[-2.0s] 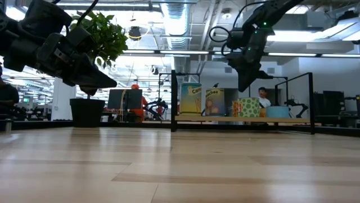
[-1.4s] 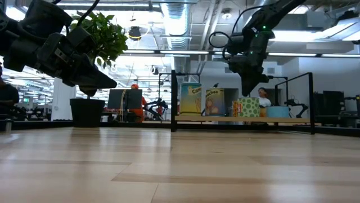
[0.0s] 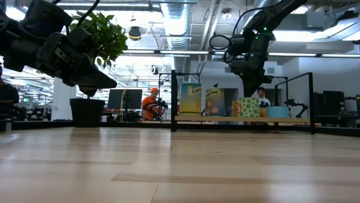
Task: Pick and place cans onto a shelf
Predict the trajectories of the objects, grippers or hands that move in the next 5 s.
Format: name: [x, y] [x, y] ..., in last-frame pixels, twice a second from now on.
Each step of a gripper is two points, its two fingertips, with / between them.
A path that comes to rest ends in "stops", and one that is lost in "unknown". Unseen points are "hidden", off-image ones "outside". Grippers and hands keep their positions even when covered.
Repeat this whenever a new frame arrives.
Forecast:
robot's right gripper: [244, 99]/[246, 99] [244, 99]/[246, 99] [244, 99]/[246, 99] [249, 100]/[251, 100] [248, 100]/[250, 100] [237, 96]/[239, 97] [238, 100]/[240, 100] [246, 89]/[248, 90] [254, 96]/[256, 97] [258, 104]/[259, 104] [258, 104]/[260, 104]

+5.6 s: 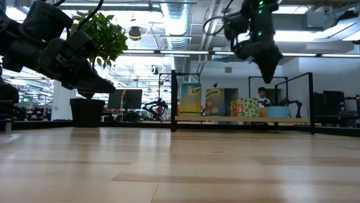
robot's right gripper: [269, 85]/[271, 85] [263, 77]/[264, 77] [269, 95]/[271, 95] [259, 99]/[260, 98] [269, 108]/[270, 108] [269, 109]/[269, 108] [268, 113]/[268, 113] [265, 113]/[265, 112] [271, 98]/[272, 98] [284, 100]/[284, 100] [297, 108]/[296, 109]

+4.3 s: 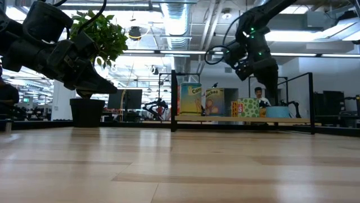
robot's right gripper: [277, 98]/[277, 98] [288, 103]/[287, 103] [288, 111]/[288, 111] [289, 111]/[288, 111] [263, 98]/[262, 99] [254, 102]/[254, 102] [229, 87]/[229, 88] [190, 74]/[190, 75] [189, 87]/[190, 87] [191, 88]/[192, 88] [201, 58]/[201, 59]

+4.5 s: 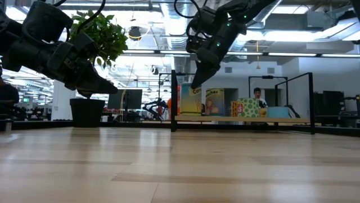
robot's left gripper: [117, 91]/[117, 91] [117, 91]/[117, 91] [119, 86]/[119, 86] [122, 84]/[122, 84] [104, 5]/[104, 5] outside outside [82, 13]/[82, 13] [87, 33]/[87, 33] [93, 41]/[93, 41] [93, 38]/[93, 38]
robot's right gripper: [191, 88]/[192, 88] [201, 58]/[201, 59] [219, 7]/[219, 11] outside outside outside outside [296, 22]/[290, 26] [293, 46]/[288, 50] [288, 52]/[284, 55] [285, 51]/[282, 54]

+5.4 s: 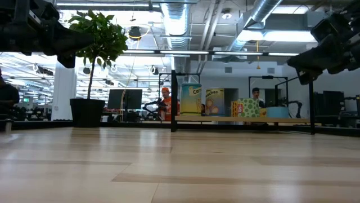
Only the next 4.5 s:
robot's right gripper: [290, 60]/[287, 63] [298, 57]/[294, 59] stops

